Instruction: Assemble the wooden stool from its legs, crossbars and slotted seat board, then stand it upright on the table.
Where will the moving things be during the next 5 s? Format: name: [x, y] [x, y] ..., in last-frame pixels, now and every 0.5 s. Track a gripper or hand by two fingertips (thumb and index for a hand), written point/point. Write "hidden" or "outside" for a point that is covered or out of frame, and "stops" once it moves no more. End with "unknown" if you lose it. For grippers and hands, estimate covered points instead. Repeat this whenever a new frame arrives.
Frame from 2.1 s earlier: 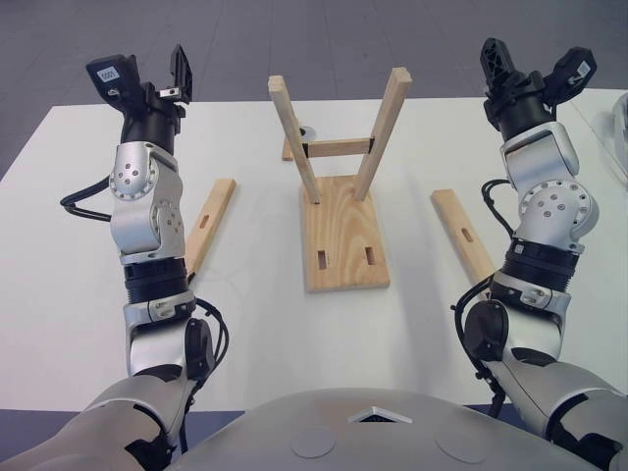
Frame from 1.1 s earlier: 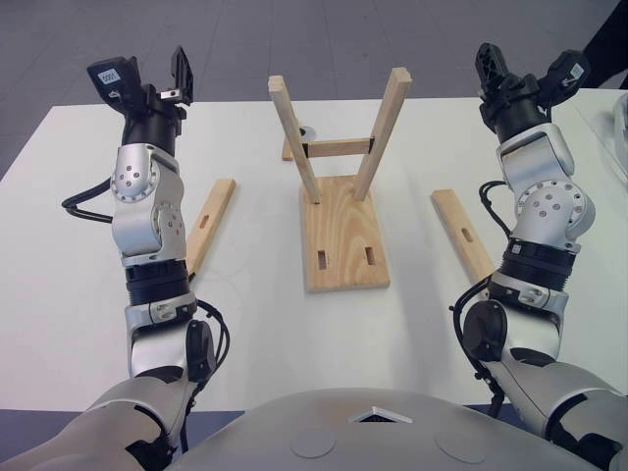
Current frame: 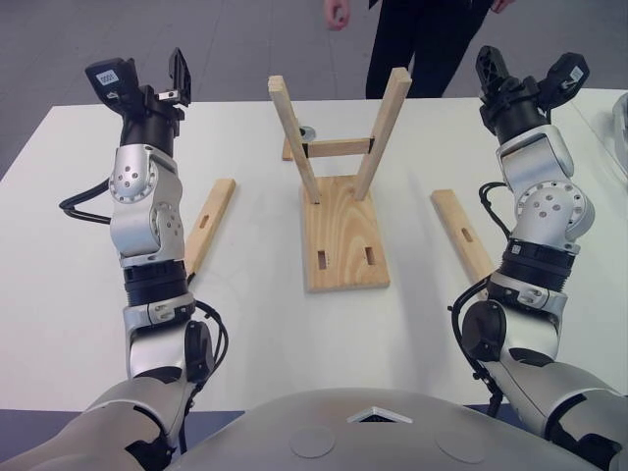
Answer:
short wooden crossbar: [290, 139] [275, 209] [260, 264] [263, 265] [268, 264] [271, 259] [264, 263] [262, 257] [302, 176] [371, 46] [392, 2]
left gripper: [178, 48]/[132, 59] [176, 44]/[129, 54] [204, 80]/[163, 47] [214, 288]/[237, 254] [240, 278]/[263, 247] [258, 267]/[281, 236] [246, 268]/[264, 245] [245, 260]/[255, 244] [294, 181]/[293, 167] [376, 56]/[361, 42] [399, 14]/[380, 0]
right gripper: [484, 46]/[496, 49] [484, 46]/[496, 48] [487, 54]/[498, 56] [499, 60]/[510, 62] [478, 54]/[490, 56] [478, 56]/[490, 58] [477, 53]/[489, 55] [483, 56]/[495, 58] [467, 40]/[484, 41] [433, 10]/[460, 10] [423, 0]/[452, 0]
human hand on the left: [345, 23]/[339, 27] [298, 137]/[286, 144] [433, 7]/[426, 17] outside outside outside outside outside outside outside outside
human hand on the right: [493, 8]/[498, 12] [478, 4]/[484, 8] outside outside outside outside outside outside outside outside outside

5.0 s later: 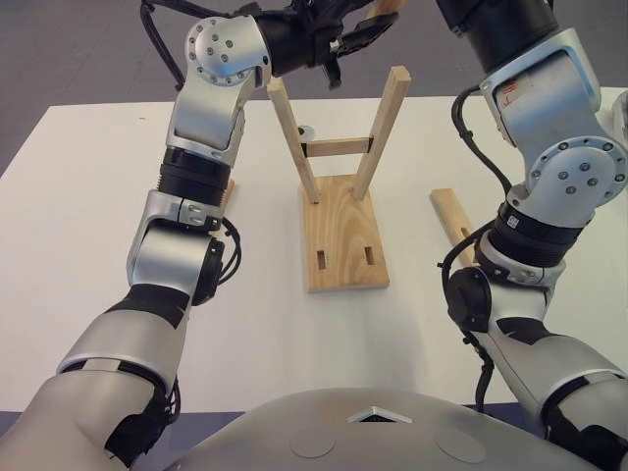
short wooden crossbar: [391, 2] [397, 2] [402, 1] [394, 24] [421, 78] [451, 135] [481, 192] [488, 199] [493, 204] [496, 207] [494, 211]
left gripper: [398, 14]/[380, 0] [407, 13]/[388, 0] [415, 8]/[396, 0] [392, 45]/[379, 22] [358, 35]/[323, 16] [323, 22]/[264, 8] [289, 10]/[205, 1] [281, 7]/[195, 0] [276, 5]/[189, 0] [277, 5]/[191, 0] [277, 10]/[193, 0]
right gripper: [422, 0]/[451, 0] [436, 0]/[465, 0] [408, 0]/[434, 0] [406, 0]/[428, 0] [429, 54]/[449, 53] [452, 111]/[471, 109] [476, 169]/[493, 166] [484, 176]/[501, 174] [491, 180]/[507, 179] [495, 184]/[511, 183] [492, 188]/[507, 187]

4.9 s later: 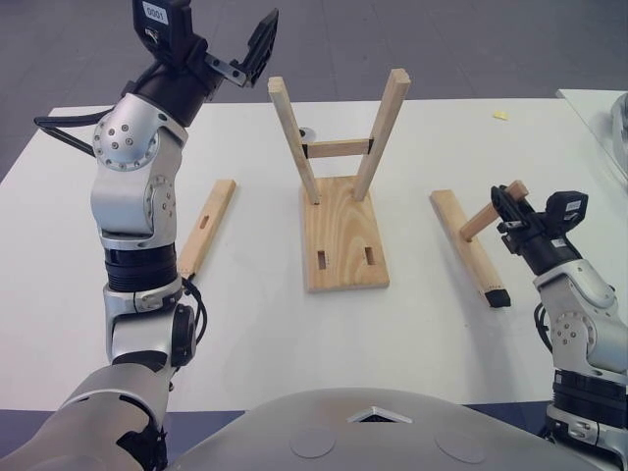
short wooden crossbar: [494, 210] [495, 213] [493, 214] [488, 218] [486, 220] [485, 221] [499, 201] [492, 149] [479, 90] [466, 31] [458, 27]
slotted wooden stool leg: [470, 245] [470, 246] [469, 248] [465, 249] [462, 250] [464, 252] [471, 229] [448, 186] [418, 140] [387, 93] [379, 97]
left gripper: [278, 9]/[192, 0] [278, 17]/[196, 0] [281, 20]/[199, 0] [281, 20]/[199, 0] [283, 23]/[204, 0] [285, 28]/[208, 0] [298, 69]/[241, 71] [314, 58]/[274, 71] [330, 32]/[306, 48] [346, 5]/[337, 24] [357, 0]/[353, 22]
right gripper: [492, 187]/[507, 186] [491, 191]/[507, 189] [483, 201]/[500, 200] [465, 225]/[486, 225] [452, 235]/[481, 235] [449, 241]/[476, 239] [456, 221]/[484, 221] [435, 172]/[460, 173] [406, 117]/[429, 119] [377, 62]/[397, 65] [365, 65]/[385, 66]

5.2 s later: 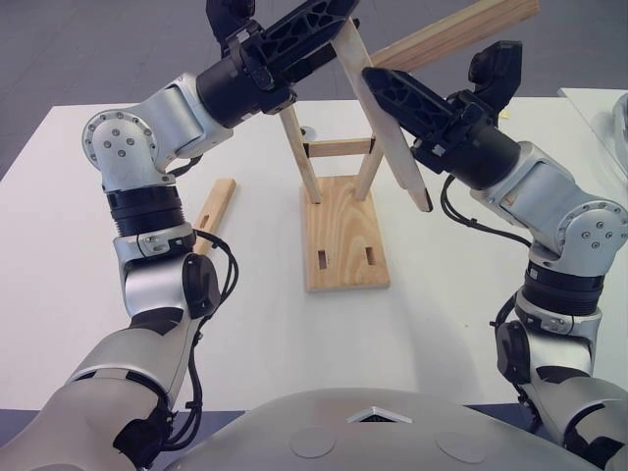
short wooden crossbar: [455, 31] [446, 37] [363, 14] [342, 119] [357, 156] [357, 194] [357, 208] [357, 222] [359, 231] [363, 234] [370, 235]
slotted wooden stool leg: [378, 103] [373, 110] [311, 63] [275, 98] [284, 134] [289, 179] [293, 195] [297, 212] [300, 222] [306, 229] [316, 234]
left gripper: [361, 0]/[358, 23] [358, 0]/[357, 24] [294, 0]/[286, 0] [286, 65]/[269, 60] [306, 130]/[299, 106] [311, 183]/[306, 154] [315, 199]/[310, 171] [318, 216]/[313, 188] [319, 229]/[316, 200] [325, 235]/[320, 207] [337, 241]/[330, 212]
right gripper: [362, 72]/[383, 73] [358, 76]/[379, 77] [365, 81]/[364, 95] [471, 0]/[453, 0] [510, 0]/[491, 0] [481, 0]/[463, 0] [477, 0]/[461, 0] [474, 0]/[459, 0] [472, 0]/[456, 1] stops

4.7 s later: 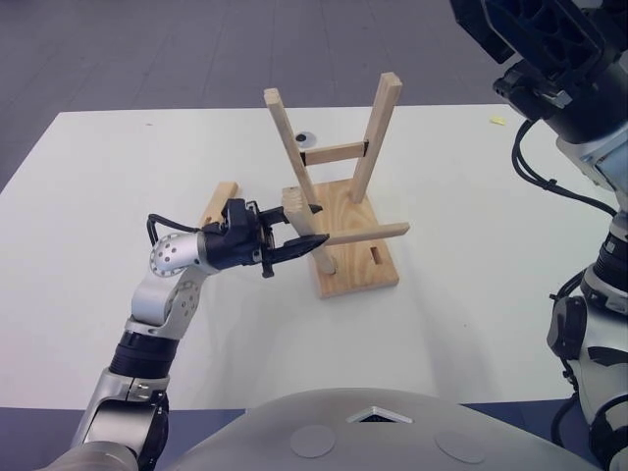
short wooden crossbar: [365, 234] [374, 236] [371, 231] [380, 224] [379, 219] [381, 213] [393, 208] [384, 222] [328, 257] [337, 247] [347, 237]
slotted wooden stool leg: [309, 231] [320, 235] [319, 229] [331, 227] [328, 218] [330, 210] [349, 208] [333, 216] [265, 242] [278, 239] [291, 235]
wooden stool seat with two attached legs: [344, 200] [345, 199] [344, 197] [343, 188] [347, 185] [351, 181] [356, 175] [357, 186] [320, 216] [320, 209] [320, 202]
left gripper: [330, 235]/[323, 208] [342, 245]/[335, 215] [341, 234]/[333, 207] [355, 235]/[344, 207] [351, 225]/[342, 198] [352, 217]/[343, 190] [371, 216]/[359, 190] [353, 227]/[348, 198] [275, 262]/[278, 232] [270, 275]/[268, 238] [265, 288]/[257, 244]
right gripper: [468, 0]/[450, 0] [472, 0]/[455, 0] [471, 0]/[449, 0] [469, 0]/[447, 0] [467, 0]/[445, 0] [465, 0]/[444, 0] [466, 0]/[444, 0] [468, 0]/[447, 5] [465, 0]/[448, 19] [470, 0]/[453, 19] [475, 0]/[459, 19]

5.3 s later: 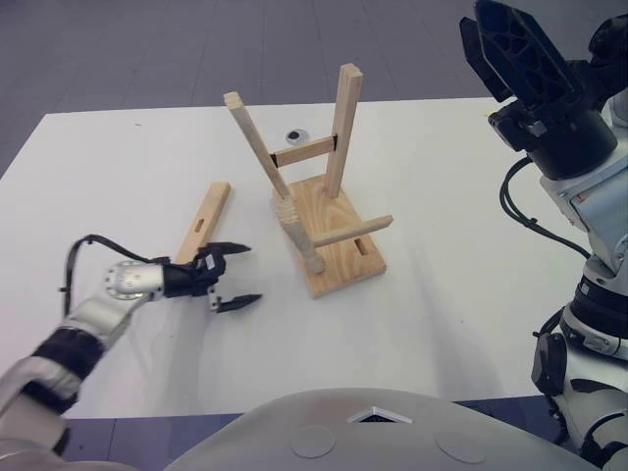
slotted wooden stool leg: [202, 234] [202, 234] [202, 234] [174, 161] [163, 19] [351, 37] [361, 50] [391, 59] [449, 130] [448, 166] [447, 195]
left gripper: [262, 295]/[250, 248] [240, 247]/[210, 215] [221, 247]/[192, 230] [188, 167]/[161, 160] [181, 24]/[150, 15] [360, 49]/[341, 26] [347, 80]/[332, 58] [307, 74]/[304, 61] [285, 153]/[269, 130] [282, 169]/[264, 149] [281, 183]/[260, 164]
right gripper: [478, 0]/[462, 19] [475, 6]/[462, 23] [471, 12]/[460, 28] [476, 9]/[466, 25] [478, 0]/[470, 11] [440, 0]/[426, 0] [432, 0]/[419, 0] [435, 0]/[436, 0] [433, 105]/[443, 88] [439, 148]/[444, 126] [444, 183]/[444, 157]

